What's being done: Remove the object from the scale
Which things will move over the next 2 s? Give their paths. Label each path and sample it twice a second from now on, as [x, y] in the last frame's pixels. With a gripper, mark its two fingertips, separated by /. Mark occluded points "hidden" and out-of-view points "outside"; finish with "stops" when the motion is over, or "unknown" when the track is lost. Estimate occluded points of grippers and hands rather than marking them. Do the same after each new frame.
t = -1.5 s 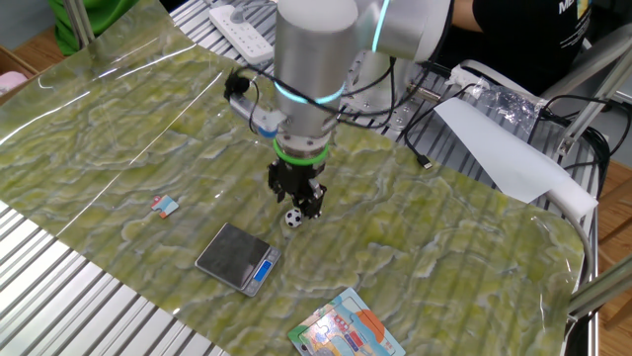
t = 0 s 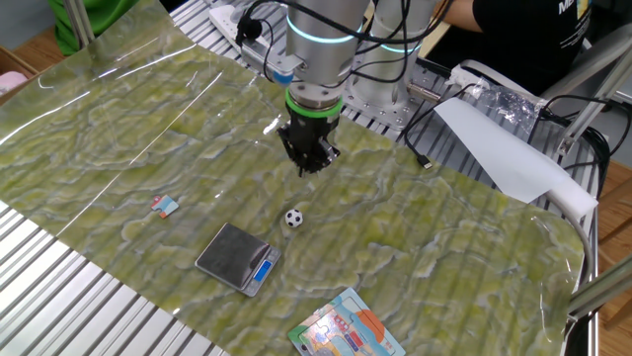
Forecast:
gripper: [305, 176]/[304, 175] [301, 169]/[301, 169] [296, 167]/[296, 167] [300, 163]/[300, 163] [299, 162]/[299, 162]

